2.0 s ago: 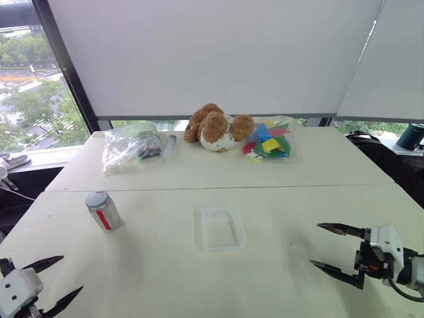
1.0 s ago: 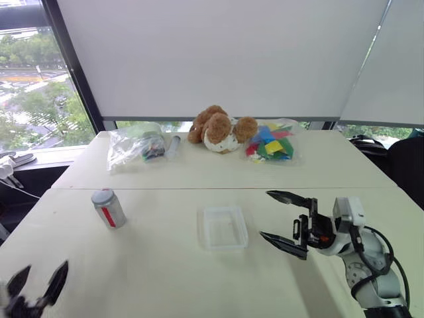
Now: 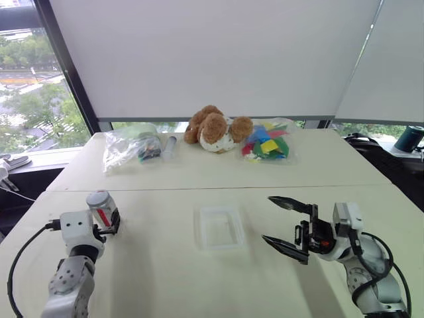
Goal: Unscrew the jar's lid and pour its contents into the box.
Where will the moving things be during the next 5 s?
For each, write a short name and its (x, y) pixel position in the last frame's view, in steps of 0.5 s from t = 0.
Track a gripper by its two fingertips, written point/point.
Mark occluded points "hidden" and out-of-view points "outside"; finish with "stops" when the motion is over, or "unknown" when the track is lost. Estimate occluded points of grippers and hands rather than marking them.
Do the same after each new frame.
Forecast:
silver jar with red stripe: (105, 212) (110, 209) (137, 203) (194, 202) (210, 218) (210, 223) (211, 228) (213, 234) (215, 240) (203, 225) (207, 219)
gray lid with red mark: (99, 198) (104, 197) (132, 189) (191, 184) (209, 200) (209, 204) (211, 209) (213, 215) (215, 221) (201, 208) (205, 201)
left gripper: (90, 211)/(117, 208) (97, 206)/(123, 204) (129, 197)/(150, 200) (198, 191)/(209, 207) (213, 206)/(224, 225) (215, 211)/(225, 231) (217, 215)/(227, 237) (219, 220)/(228, 246) (222, 225)/(229, 254) (209, 213)/(218, 235) (212, 207)/(223, 226)
right gripper: (268, 197)/(262, 235) (266, 195)/(259, 232) (248, 186)/(239, 220) (205, 164)/(195, 197) (197, 178)/(188, 211) (197, 195)/(196, 199) (197, 199)/(200, 211) (197, 205)/(204, 226) (196, 211)/(209, 241) (207, 181)/(211, 216) (193, 176)/(187, 209)

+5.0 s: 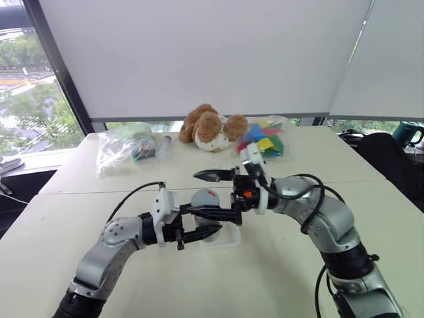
right gripper: (193, 176)/(187, 209) (191, 178)/(188, 212) (227, 174)/(231, 203) (185, 179)/(183, 213) (187, 181)/(184, 215) (202, 186)/(201, 218) (211, 183)/(213, 214) (199, 182)/(201, 214) (199, 185)/(199, 217) (199, 188)/(200, 219) (197, 189)/(201, 223)

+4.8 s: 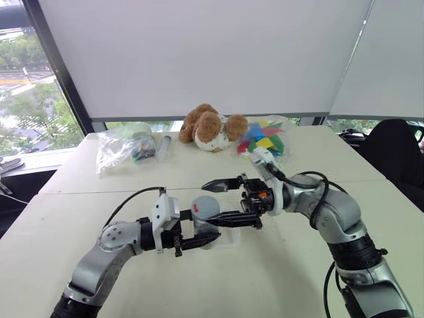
silver jar with red stripe: (207, 225) (207, 225) (207, 223) (186, 211) (173, 203) (174, 193) (190, 179) (206, 183) (196, 182) (154, 197) (90, 221)
gray lid with red mark: (205, 208) (205, 208) (207, 197) (274, 214) (301, 226) stops
left gripper: (211, 214)/(221, 233) (211, 214)/(221, 233) (212, 211)/(223, 232) (192, 202)/(202, 219) (179, 196)/(188, 210) (173, 185)/(186, 204) (189, 181)/(199, 172) (206, 186)/(217, 177) (197, 188)/(201, 171) (149, 198)/(163, 190) (80, 217)/(104, 214)
right gripper: (201, 188)/(204, 221) (192, 191)/(195, 227) (194, 185)/(196, 209) (267, 203)/(261, 218) (301, 208)/(288, 223) (272, 209)/(265, 241) (272, 213)/(265, 246) (274, 211)/(265, 240) (274, 212)/(264, 240) (267, 207)/(260, 239) (265, 202)/(258, 237)

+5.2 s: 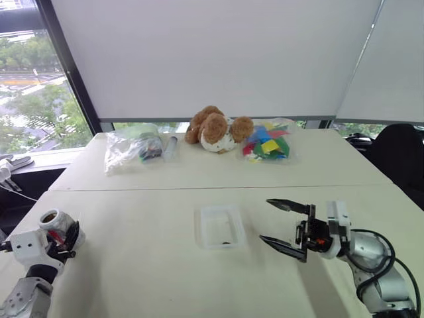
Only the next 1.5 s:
left gripper: (52, 225)/(78, 221) (50, 229)/(86, 225) (44, 239)/(76, 242) (47, 266)/(72, 286)
right gripper: (266, 200)/(259, 236) (267, 207)/(261, 244) (280, 220)/(274, 256) (292, 224)/(289, 262)

